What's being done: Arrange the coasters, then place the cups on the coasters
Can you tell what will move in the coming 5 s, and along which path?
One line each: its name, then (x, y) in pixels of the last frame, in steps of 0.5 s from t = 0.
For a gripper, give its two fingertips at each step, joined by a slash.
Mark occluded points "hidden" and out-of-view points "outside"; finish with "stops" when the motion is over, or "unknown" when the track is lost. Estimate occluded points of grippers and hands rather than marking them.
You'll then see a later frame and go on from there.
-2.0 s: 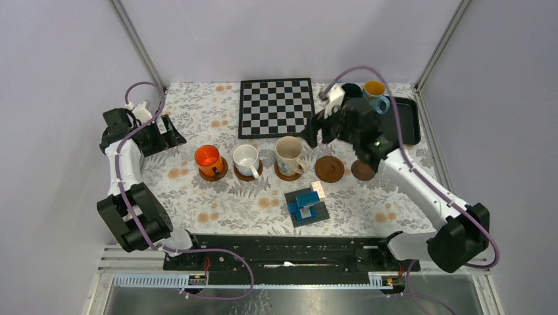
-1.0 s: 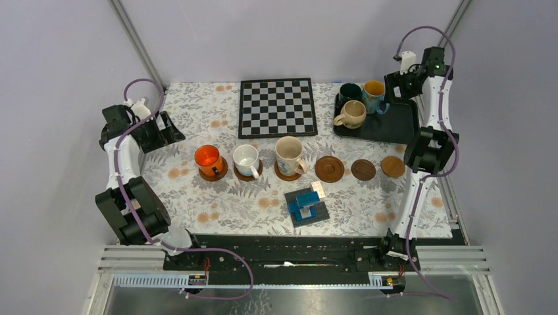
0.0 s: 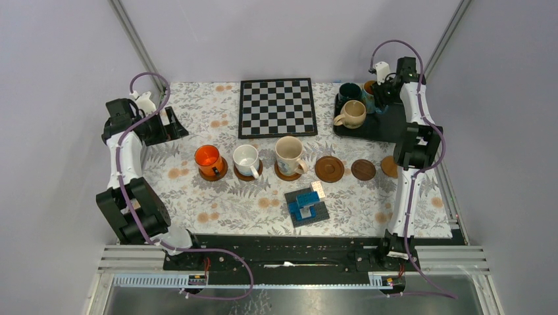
blue mug with yellow interior: (374, 97) (374, 97) (378, 96) (381, 96) (365, 118) (343, 147) (331, 159) stops
robot's left gripper: (167, 137)/(188, 132) (167, 136)/(188, 132) (169, 136)/(190, 132) (178, 130)/(199, 128) (193, 126)/(213, 127) stops
robot's right gripper: (375, 106)/(381, 102) (378, 107)/(381, 105) (383, 112)/(387, 110) (388, 102)/(392, 100) (354, 143)/(358, 141) (337, 172)/(340, 169) (339, 168)/(343, 165) (338, 170)/(341, 167) (340, 171)/(343, 168) (339, 172)/(343, 169) (334, 174)/(345, 166)

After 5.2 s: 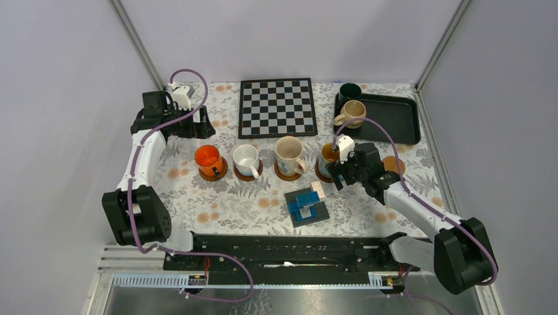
round beige mug: (351, 114) hidden (351, 114) hidden (351, 114) (353, 114) (359, 115) (360, 115) (360, 116) (362, 127) (365, 144)
robot's right gripper: (331, 177)/(348, 164) (327, 132)/(348, 120) (343, 119)/(366, 117) (331, 124)/(353, 128) (331, 121)/(353, 126) (342, 122)/(361, 127) (358, 132)/(380, 135) (359, 127)/(370, 127) (363, 126)/(367, 126) (366, 130)/(370, 130) (371, 152)/(376, 151)

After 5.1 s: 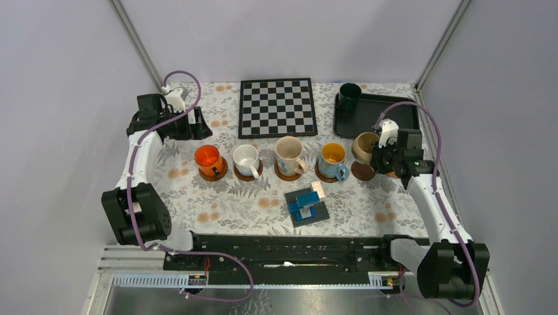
round beige mug: (366, 148) (365, 163) stops
robot's right gripper: (371, 163)/(375, 161) (370, 177)/(374, 176) (371, 176)/(375, 175) (371, 175)/(375, 174) (370, 177)/(375, 175) (368, 181)/(378, 177) (371, 181)/(383, 176) (377, 177)/(390, 172) (374, 167)/(393, 158) (356, 112)/(380, 113) (340, 106)/(362, 110)

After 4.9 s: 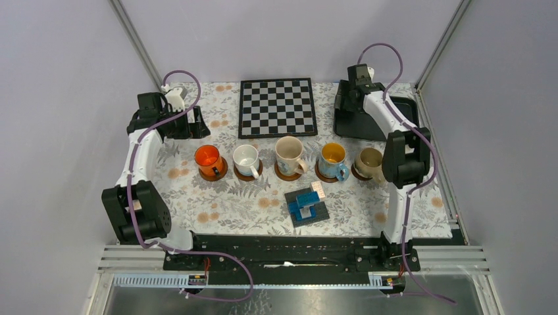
dark green mug: hidden hidden (350, 96) (351, 96) (353, 96) (354, 100) (376, 102) (400, 123) (402, 150) (400, 157) (400, 158)
robot's left gripper: (188, 132)/(209, 132) (186, 132)/(208, 131) (186, 133)/(208, 133) (186, 133)/(208, 133) (186, 133)/(208, 133) (186, 133)/(208, 133) (188, 133)/(209, 133) (195, 133)/(216, 133) (200, 131)/(220, 132) stops
robot's right gripper: (340, 108)/(362, 112) (335, 104)/(356, 108) (345, 105)/(366, 108) (347, 107)/(364, 106) (355, 112)/(357, 111) (357, 114)/(359, 114) (375, 111)/(378, 110) (406, 141)/(409, 140) (402, 170)/(405, 169) stops

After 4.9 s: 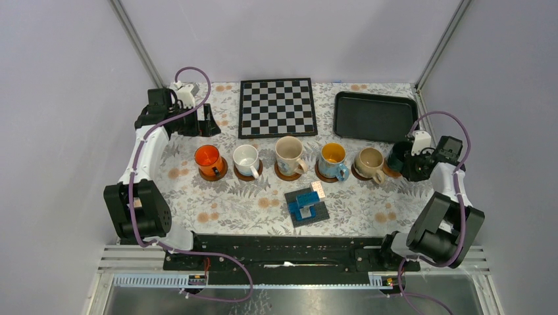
robot's left gripper: (200, 129)/(220, 130) (200, 130)/(220, 130) (200, 130)/(221, 130) (201, 130)/(221, 130) (201, 130)/(221, 131) (200, 130)/(221, 131) (200, 130)/(220, 132) (200, 130)/(220, 132) (197, 121)/(217, 123) stops
robot's right gripper: (403, 173)/(406, 173) (401, 176)/(404, 175) (400, 176)/(403, 176) (399, 176)/(403, 176) (397, 179)/(407, 177) (402, 177)/(415, 174) (405, 176)/(417, 172) (408, 160)/(429, 153) (406, 131)/(428, 126) (370, 126)/(389, 120) (347, 124)/(364, 119)

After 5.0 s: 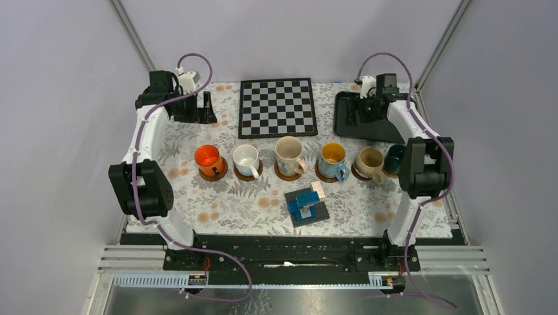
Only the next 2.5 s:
robot's left gripper: (196, 119)/(217, 120) (200, 121)/(220, 121) (200, 120)/(220, 120) (200, 122)/(220, 122) (198, 120)/(219, 121) (188, 108)/(211, 109)
robot's right gripper: (346, 124)/(362, 119) (328, 127)/(342, 122) (328, 135)/(339, 132) (331, 142)/(340, 140) (328, 135)/(345, 130) (349, 107)/(370, 101)

